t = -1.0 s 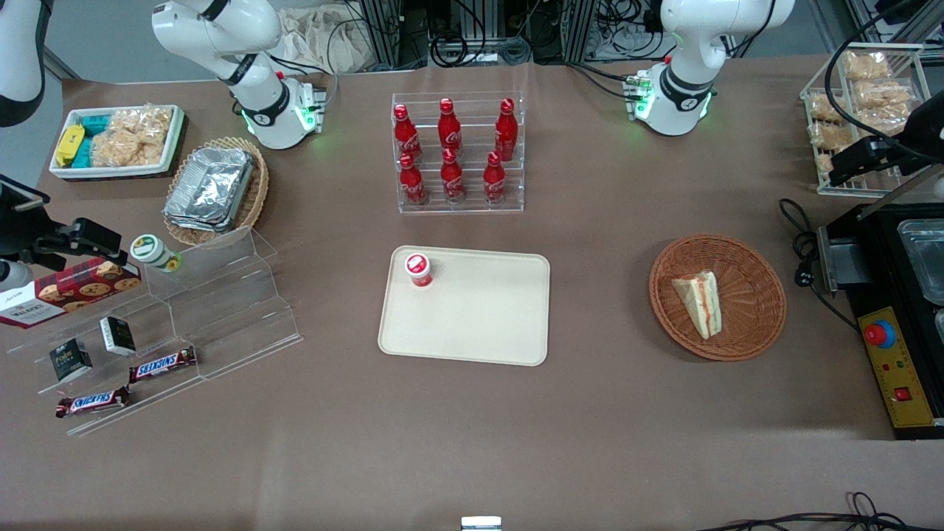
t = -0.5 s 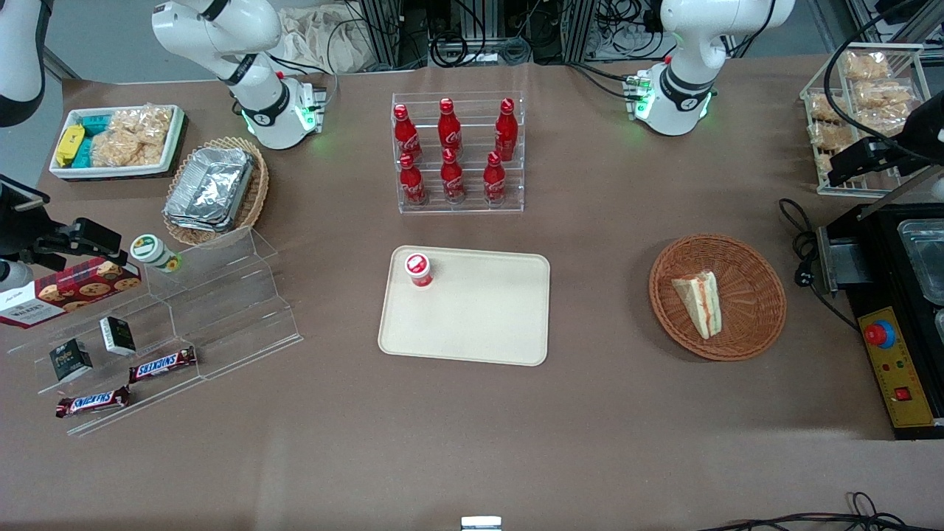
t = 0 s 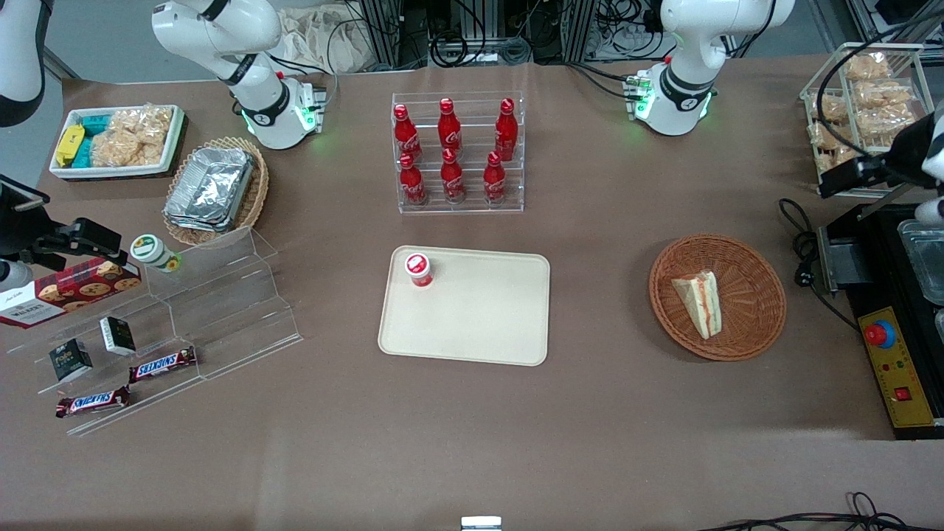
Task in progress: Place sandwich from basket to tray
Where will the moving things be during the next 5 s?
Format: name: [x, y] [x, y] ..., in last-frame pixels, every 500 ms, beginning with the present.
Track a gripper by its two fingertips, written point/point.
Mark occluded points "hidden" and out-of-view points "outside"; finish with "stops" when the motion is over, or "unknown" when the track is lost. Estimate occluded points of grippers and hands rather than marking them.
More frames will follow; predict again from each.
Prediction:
wrapped triangular sandwich: [699, 302] [699, 302] [699, 302] [699, 302] [699, 302] [707, 297] [735, 276] [735, 219] [642, 193] hidden hidden
gripper: [826, 200]/[884, 188] [765, 271]/[812, 255] [711, 301]/[751, 285] [696, 307]/[733, 291] [696, 306]/[720, 294] [708, 306]/[719, 301] [737, 284]/[750, 278] [744, 212]/[760, 207] [639, 165]/[655, 161] [555, 254]/[569, 250] [517, 300]/[528, 296]

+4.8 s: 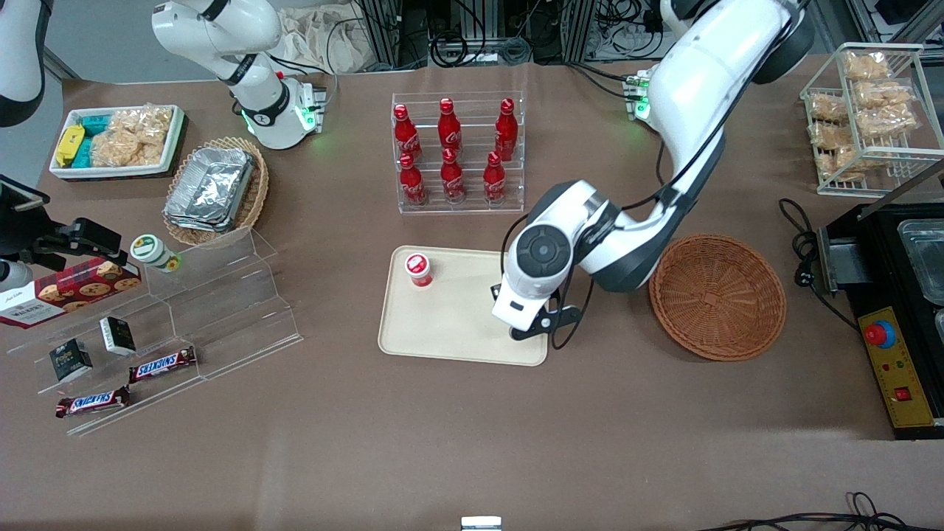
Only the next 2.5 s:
gripper: [521, 295]/[533, 292] [520, 305]/[530, 301] [509, 322]/[538, 309] [580, 305]/[620, 274] [674, 272]/[719, 242] [779, 244]/[835, 227]

